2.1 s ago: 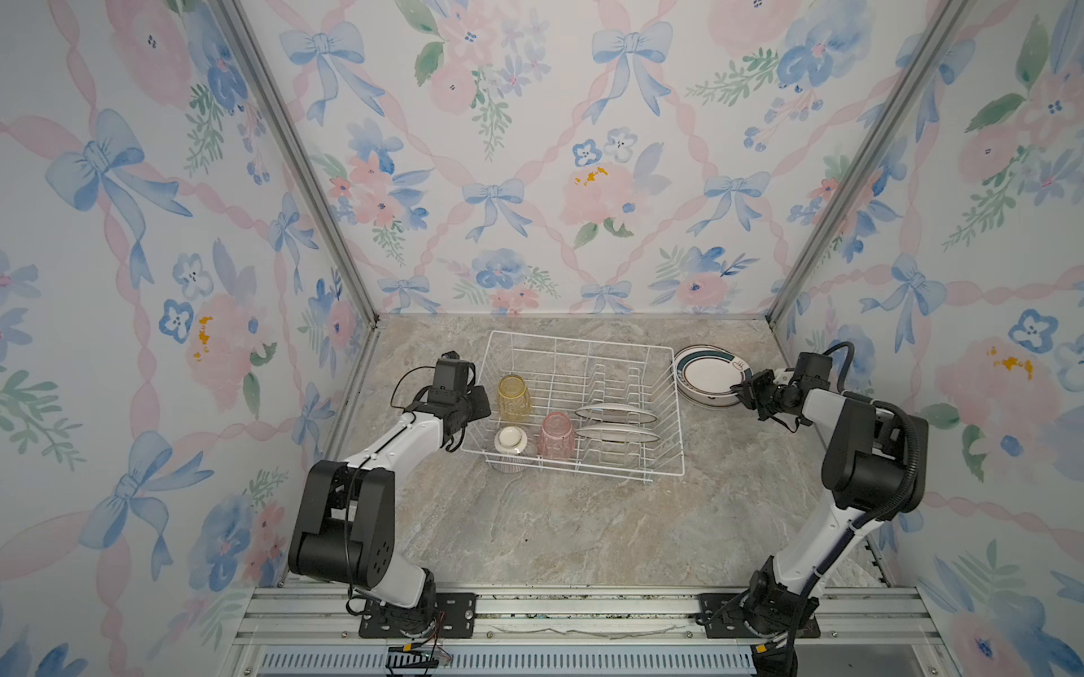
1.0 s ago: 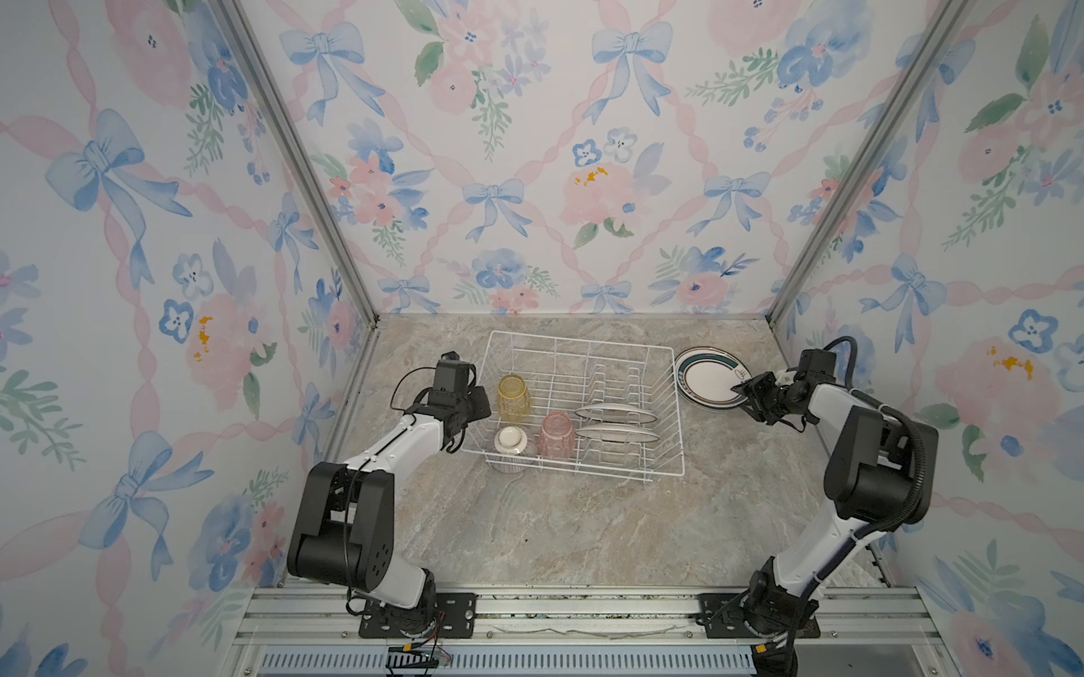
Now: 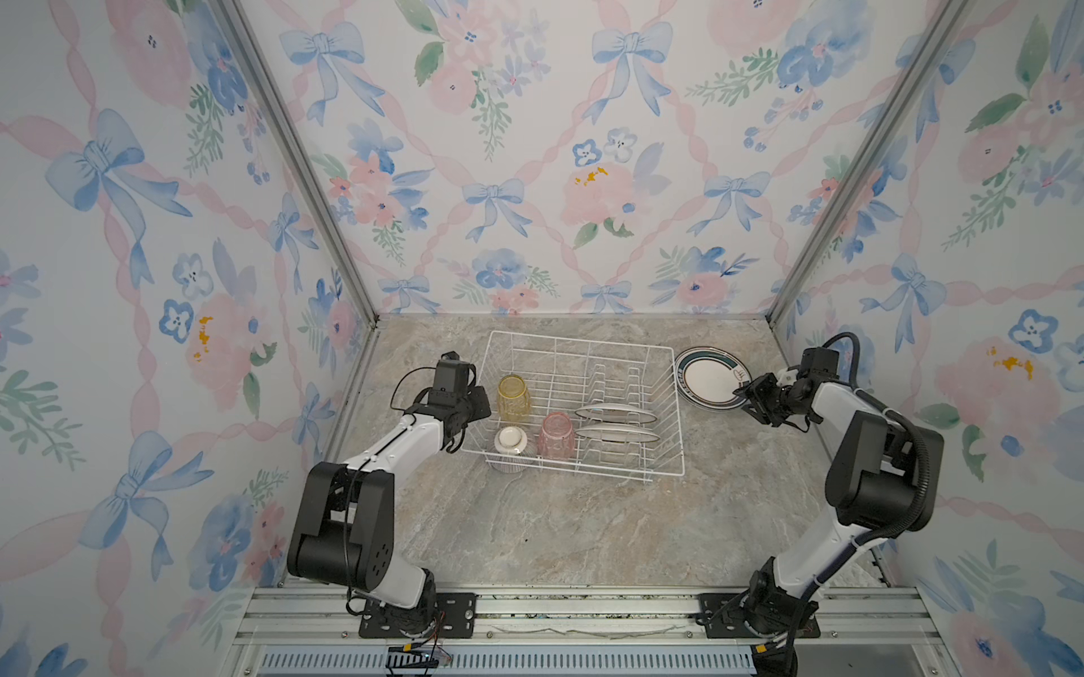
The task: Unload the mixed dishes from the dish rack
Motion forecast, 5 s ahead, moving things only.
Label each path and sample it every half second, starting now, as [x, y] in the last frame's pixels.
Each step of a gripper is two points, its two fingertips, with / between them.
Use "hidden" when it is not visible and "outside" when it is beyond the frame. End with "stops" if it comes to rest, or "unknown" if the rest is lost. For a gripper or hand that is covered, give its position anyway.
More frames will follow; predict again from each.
white plate with thin dark rim: [615, 413] [615, 413] [615, 413] [615, 413] [615, 413] [615, 413] [615, 413] [615, 413] [615, 413] [620, 401] [645, 363]
robot's right gripper: [734, 392]/[743, 407] [705, 351]/[718, 355] [640, 390]/[648, 382] [625, 417]/[632, 404] [625, 413]/[631, 401] [619, 417]/[624, 405] [616, 403]/[618, 396] [619, 397]/[620, 393] [620, 397]/[621, 394] [631, 384]/[632, 382] [663, 348]/[665, 346]

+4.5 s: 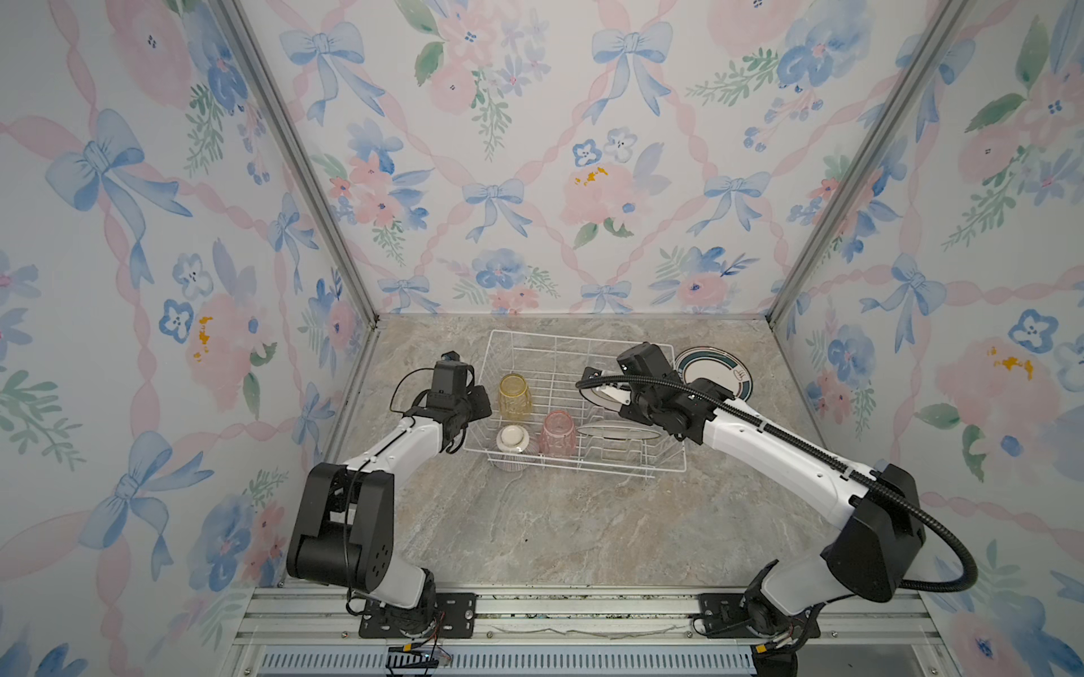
white plate with thin dark rim: [620, 401] [645, 363] [686, 338] [750, 332] [744, 350] [734, 365] [725, 371] [716, 373] stops
robot's right gripper: [631, 385]/[632, 382] [663, 348]/[665, 346] [709, 327]/[712, 326] [773, 345]/[775, 347] [764, 367]/[765, 369] [754, 380]/[754, 382] [741, 392]/[742, 394] [733, 387]/[734, 389] [731, 382]/[731, 384] stops

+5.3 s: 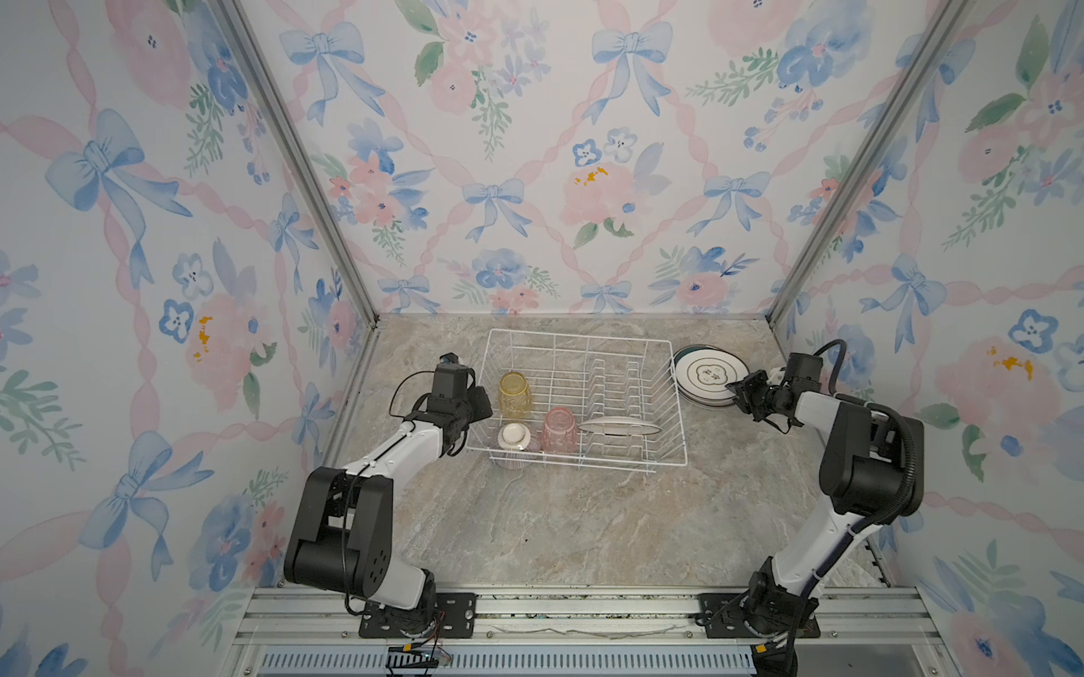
white plate with thin dark rim: [618, 427] [618, 427] [618, 427] [618, 427] [618, 427] [618, 427] [618, 427] [618, 427] [620, 425] [635, 408] [686, 338]
robot's right gripper: [726, 386]/[729, 394] [724, 387]/[731, 401] [725, 392]/[735, 407] [731, 370]/[743, 379] [644, 410]/[655, 397] [630, 429]/[638, 413] [624, 430]/[628, 417] [622, 419]/[624, 412] [626, 413]/[627, 410] [639, 399]/[640, 396] [711, 339]/[714, 337]

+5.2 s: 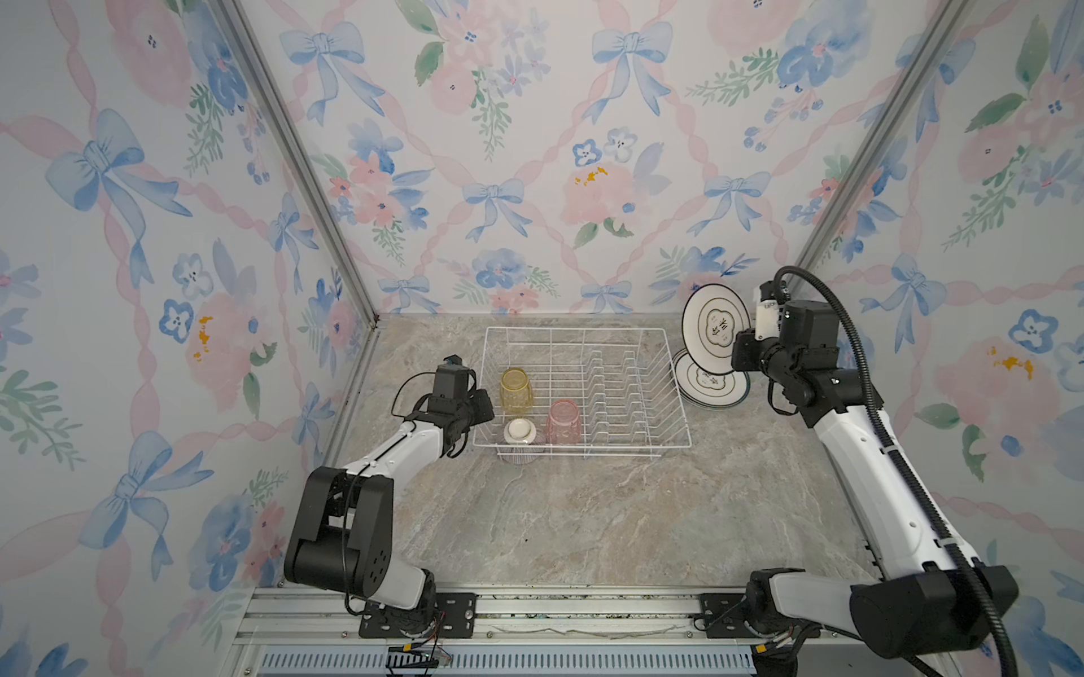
white plate with thin dark rim: [716, 328] [731, 339] [727, 353] [716, 367] [712, 367] stops
robot's right gripper: [741, 335]/[744, 335] [756, 355]/[757, 357] [743, 370]/[743, 372] [729, 381]/[730, 384] [725, 381]/[725, 383] [722, 389]/[724, 397] [728, 385]/[731, 401] [732, 386]/[739, 404] [736, 382]/[745, 400] [726, 351]/[744, 362] [642, 359]/[663, 355]

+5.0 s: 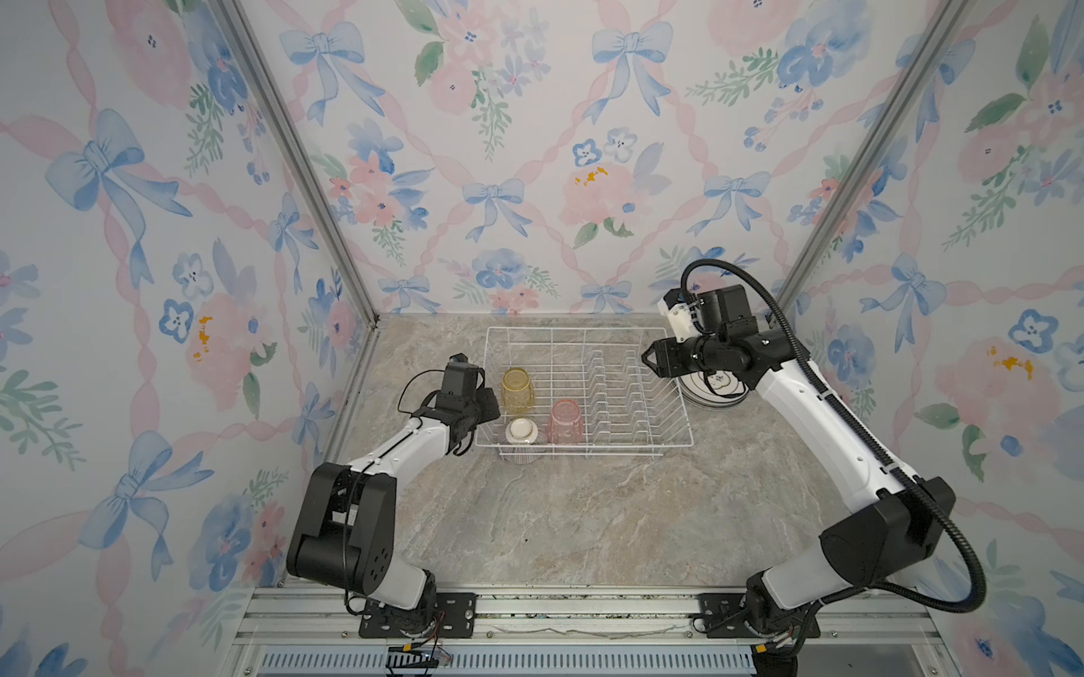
pink cup: [566, 421] [577, 418] [584, 416] [584, 416] [584, 416] [584, 416] [584, 416] [584, 416] [585, 399] [585, 381] [581, 366]
robot's left gripper: [484, 404]/[492, 402] [496, 405]/[504, 403] [503, 397]/[515, 394] [490, 390]/[516, 384] [482, 389]/[510, 382] [474, 393]/[501, 386] [480, 391]/[502, 386] [490, 384]/[510, 379] [509, 369]/[518, 366] [534, 370]/[546, 362] [546, 359]/[552, 351]
robot's right gripper: [642, 359]/[663, 355] [619, 382]/[639, 374] [596, 403]/[619, 390] [580, 410]/[608, 394] [564, 419]/[599, 400] [565, 421]/[599, 405] [569, 425]/[596, 413] [571, 425]/[597, 413] [575, 393]/[602, 386] [578, 373]/[603, 373] [575, 356]/[596, 362]

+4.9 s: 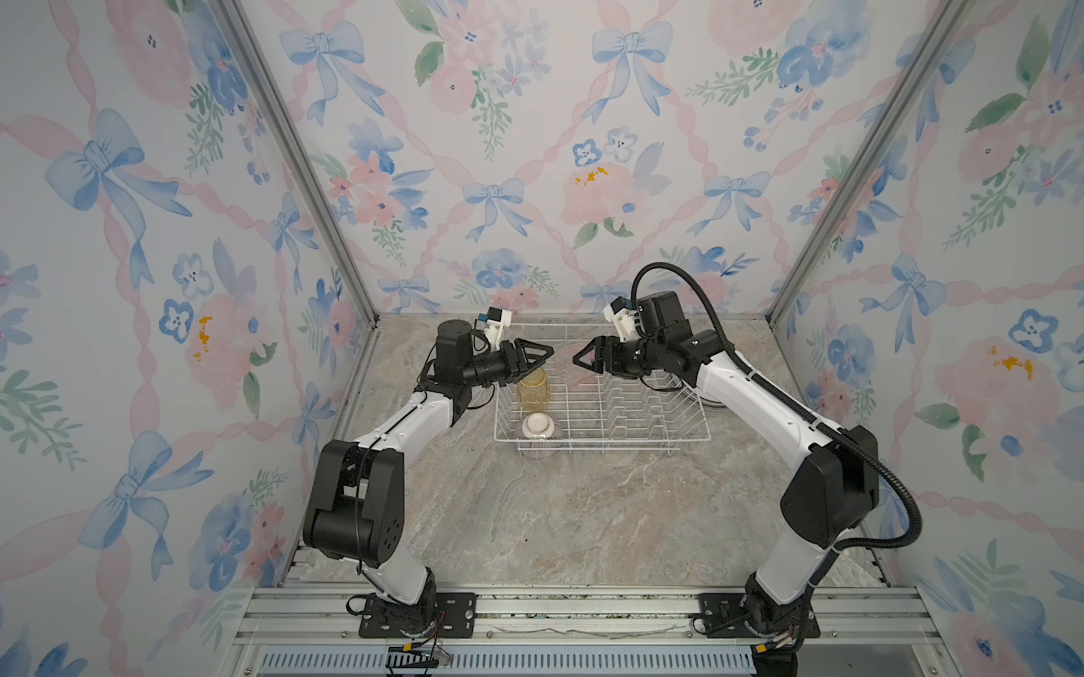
pink cup: [583, 367] [575, 362] [567, 357] [561, 354] [563, 354] [587, 362] hidden hidden [603, 476] stops
robot's left gripper: [545, 360]/[552, 352] [549, 355]/[554, 347] [554, 350]/[556, 346] [553, 344]/[554, 342] [558, 343]/[558, 342] [575, 362]/[575, 361] [604, 407]/[605, 408] [632, 448]/[633, 449] [620, 483]/[621, 484] [610, 483]/[610, 484] [608, 483]/[608, 484]
robot's right gripper: [576, 359]/[597, 364] [569, 345]/[587, 354] [562, 343]/[577, 354] [561, 336]/[573, 350] [563, 335]/[577, 352] [618, 319]/[639, 336] [644, 317]/[671, 330] [651, 321]/[678, 333] [654, 321]/[680, 334] stops

